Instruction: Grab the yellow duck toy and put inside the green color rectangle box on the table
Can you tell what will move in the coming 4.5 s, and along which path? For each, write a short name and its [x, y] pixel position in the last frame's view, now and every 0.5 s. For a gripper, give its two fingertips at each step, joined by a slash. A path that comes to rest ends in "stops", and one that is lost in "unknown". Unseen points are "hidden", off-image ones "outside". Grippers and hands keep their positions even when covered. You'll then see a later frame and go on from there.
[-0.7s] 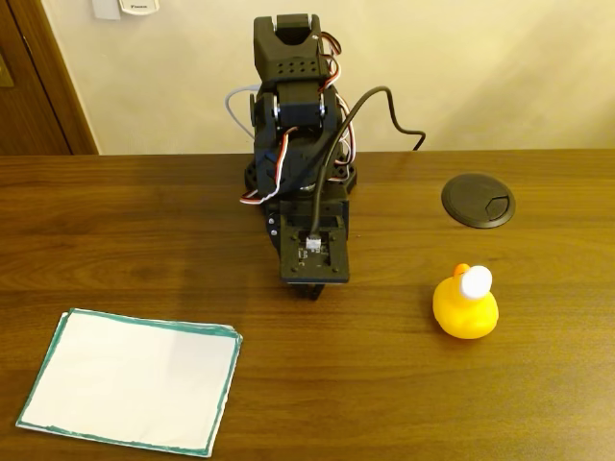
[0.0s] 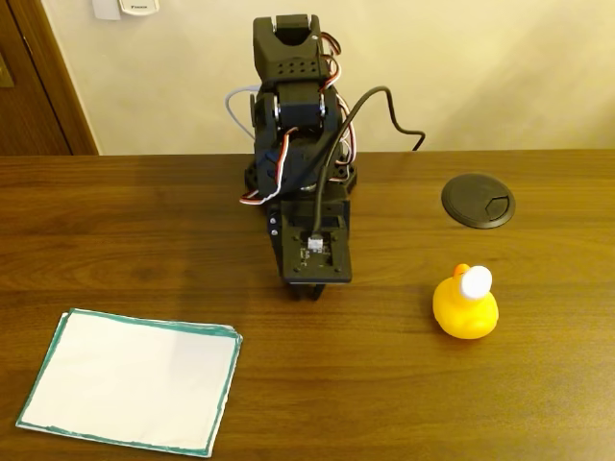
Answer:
yellow rubber duck: [466, 303] [466, 303] [468, 302] [472, 300] [476, 299] [427, 306] [298, 326] [169, 346] [146, 358] [140, 360]
gripper: [313, 290]/[305, 290] [322, 280]/[273, 281] [381, 257]/[314, 271] [509, 248]/[451, 281] [500, 284]/[445, 317] [503, 293]/[479, 307] [347, 294]/[324, 300] [187, 361]/[163, 362] [171, 368]/[106, 367] [304, 312]/[286, 314]

